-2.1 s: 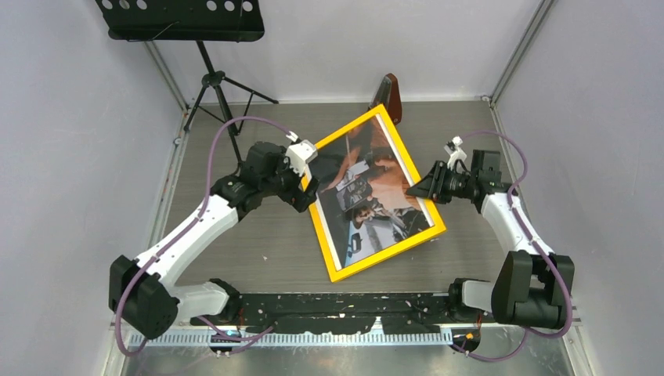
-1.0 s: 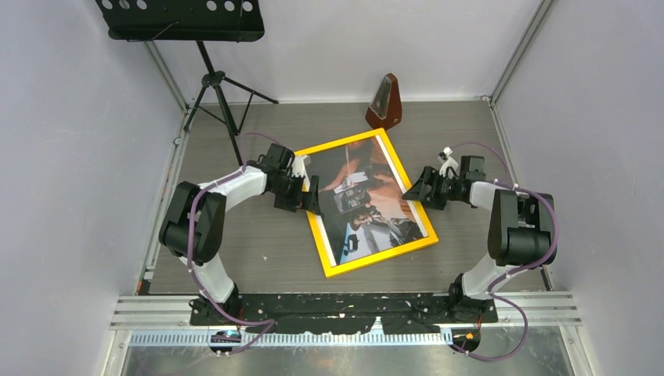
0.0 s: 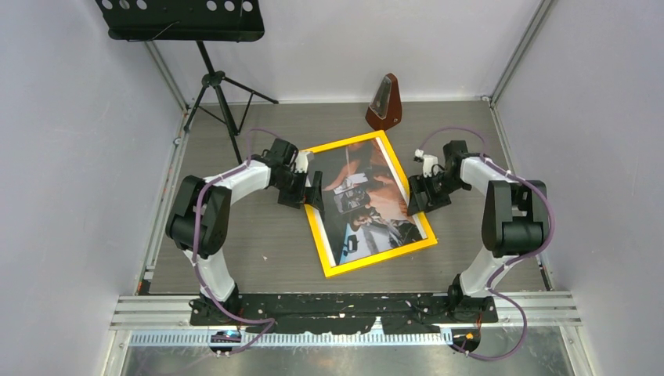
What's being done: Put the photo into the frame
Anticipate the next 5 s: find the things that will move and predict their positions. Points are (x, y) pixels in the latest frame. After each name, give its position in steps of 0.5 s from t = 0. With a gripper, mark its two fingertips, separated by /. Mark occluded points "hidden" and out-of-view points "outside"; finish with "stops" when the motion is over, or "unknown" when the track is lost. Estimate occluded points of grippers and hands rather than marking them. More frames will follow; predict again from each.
robot's left gripper: (300, 207)/(323, 208) (302, 204)/(325, 204) (300, 191)/(324, 193) (305, 177)/(328, 182) (316, 167)/(337, 174) (321, 156)/(342, 164) (314, 151)/(337, 158) (283, 178)/(307, 189) (266, 214)/(290, 225) (265, 221)/(288, 227) (269, 228)/(291, 230)
robot's right gripper: (408, 214)/(425, 210) (405, 226)/(420, 216) (398, 246)/(408, 231) (388, 273)/(391, 253) (373, 283)/(372, 261) (354, 274)/(354, 250) (360, 222)/(369, 198) (387, 168)/(406, 154) (393, 167)/(411, 158) (393, 167)/(408, 160) (396, 171)/(405, 166)

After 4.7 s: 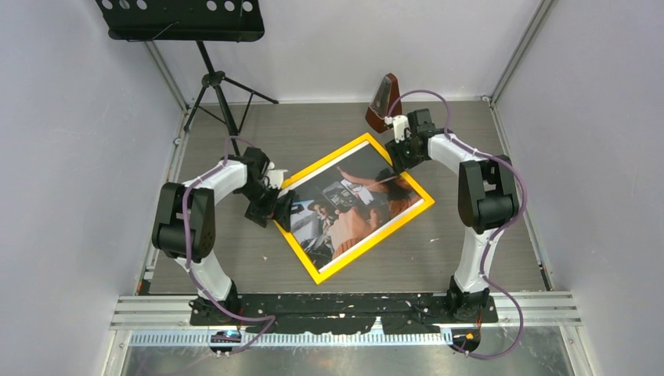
yellow picture frame with photo: (345, 200) (345, 200) (346, 200) (348, 200) (351, 198) (358, 201) stops
robot's left gripper: (267, 226)/(290, 229) (270, 228)/(292, 230) (271, 228)/(293, 229) (275, 224)/(297, 222) (279, 217)/(301, 213) (283, 200)/(305, 196) (286, 196)/(309, 194) (289, 188)/(312, 187) (292, 175)/(315, 174) (290, 176)/(313, 175) (267, 171)/(293, 174)
robot's right gripper: (395, 171)/(407, 164) (397, 170)/(404, 166) (398, 170)/(403, 168) (401, 171)/(406, 168) (407, 172)/(412, 170) (418, 184)/(423, 183) (417, 199)/(428, 196) (416, 210)/(431, 205) (413, 213)/(429, 209) (412, 207)/(430, 203) (429, 194)/(454, 192)

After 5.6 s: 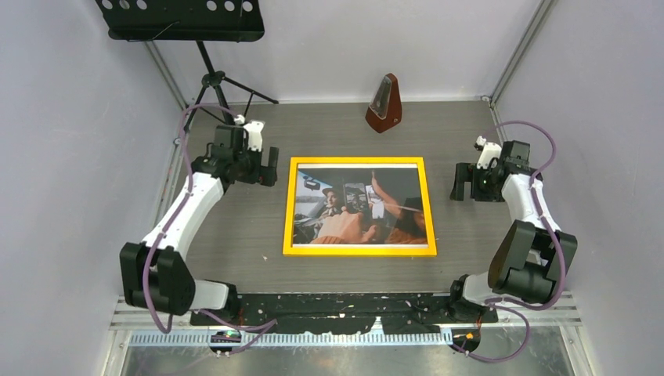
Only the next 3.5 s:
robot's left gripper: (247, 172)/(276, 177) (221, 172)/(255, 178) (200, 182)/(237, 187) (207, 190)/(243, 196) (207, 195)/(242, 198) stops
robot's right gripper: (452, 197)/(479, 198) (465, 193)/(496, 194) (468, 187)/(501, 188) (464, 197)/(498, 195) stops

